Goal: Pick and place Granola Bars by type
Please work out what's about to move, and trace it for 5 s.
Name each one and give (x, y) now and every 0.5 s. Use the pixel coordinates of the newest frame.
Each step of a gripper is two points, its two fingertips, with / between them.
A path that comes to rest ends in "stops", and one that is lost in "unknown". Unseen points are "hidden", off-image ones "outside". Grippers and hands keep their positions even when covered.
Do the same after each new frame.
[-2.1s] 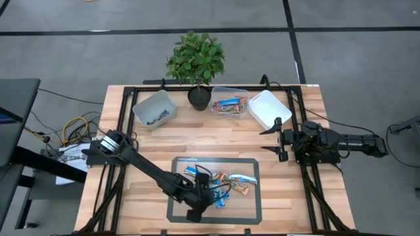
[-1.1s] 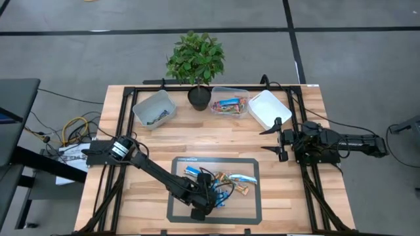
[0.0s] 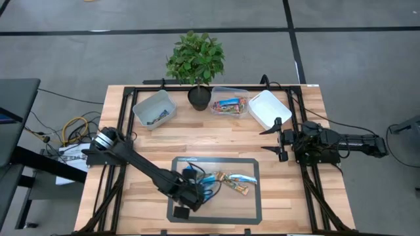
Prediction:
blue granola bar: (206, 189) (194, 179) hidden hidden hidden hidden (152, 115) stops
robot's left gripper: (193, 195)/(193, 197) (170, 165)/(170, 167) (166, 128)/(167, 130) (151, 116)/(153, 118) (148, 111)/(150, 113) (149, 110)/(155, 117) (173, 133)/(176, 142) (187, 174)/(185, 185) (198, 185)/(195, 195) (202, 186)/(199, 196) (201, 189)/(200, 193)

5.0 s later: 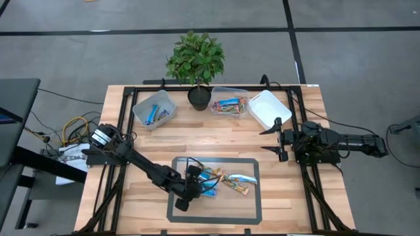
blue granola bar: (202, 190) (195, 171) (185, 135) hidden hidden hidden (155, 115) stops
robot's left gripper: (201, 189)/(200, 193) (200, 188)/(199, 190) (183, 138)/(184, 140) (157, 113)/(158, 114) (148, 106)/(150, 109) (157, 109)/(162, 115) (181, 141)/(182, 149) (194, 157)/(192, 165) (207, 162)/(204, 170) (210, 167)/(207, 174) (209, 168)/(208, 170)

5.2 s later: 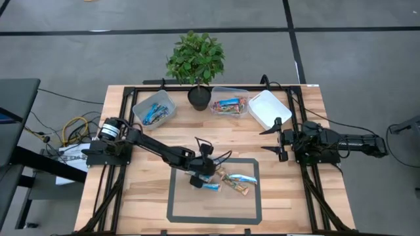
brown granola bar: (211, 169) (228, 130) (238, 104) (258, 100) (263, 106) (268, 112) stops
robot's left gripper: (212, 166)/(212, 166) (228, 127)/(228, 128) (236, 103)/(236, 104) (256, 98)/(256, 99) (259, 94)/(259, 98) (258, 90)/(259, 101) (254, 116)/(254, 127) (249, 130)/(248, 141) (228, 132)/(229, 142) (195, 142)/(194, 153) (179, 141)/(179, 152)

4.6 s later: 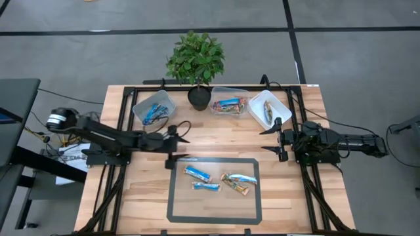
robot's left gripper: (191, 143)/(190, 154) (178, 140)/(178, 151) (174, 139)/(173, 151) (167, 139)/(166, 150) (165, 138)/(164, 149) (164, 133)/(165, 144) stops
robot's right gripper: (261, 147)/(259, 135) (261, 147)/(259, 135) (261, 147)/(259, 135) (261, 147)/(259, 135) (261, 147)/(259, 135) (261, 147)/(259, 135) (261, 142)/(258, 136) (239, 161)/(240, 153) (230, 166)/(230, 155) (215, 171)/(214, 159) (203, 178)/(202, 165)

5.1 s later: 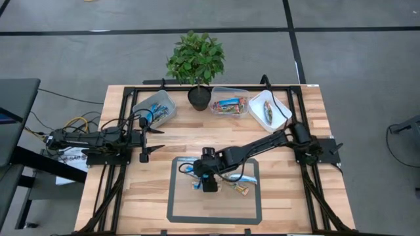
blue granola bar: (198, 174) (198, 174) (198, 174) (199, 171) (204, 153) (231, 130) (259, 106) (259, 109) (260, 112) stops
robot's right gripper: (201, 178)/(201, 166) (200, 179)/(200, 167) (201, 182)/(201, 171) (200, 177)/(200, 174) (204, 153)/(204, 150) (232, 120)/(233, 118) (259, 110)/(260, 107) (268, 108)/(270, 106) (266, 111)/(273, 104) (250, 137)/(255, 126) (246, 173)/(246, 161)

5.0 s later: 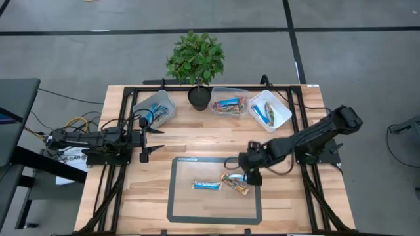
blue and white granola bar: (243, 178) (243, 178) hidden hidden hidden hidden hidden hidden (276, 113) stops
robot's right gripper: (246, 173)/(246, 161) (244, 185)/(244, 172) (243, 180)/(243, 172) (238, 173)/(238, 172) (241, 135)/(241, 134) (264, 109)/(265, 108) (272, 108)/(275, 105) (254, 119)/(260, 112) (235, 154)/(238, 145) (231, 184)/(233, 174) (235, 186)/(237, 176)

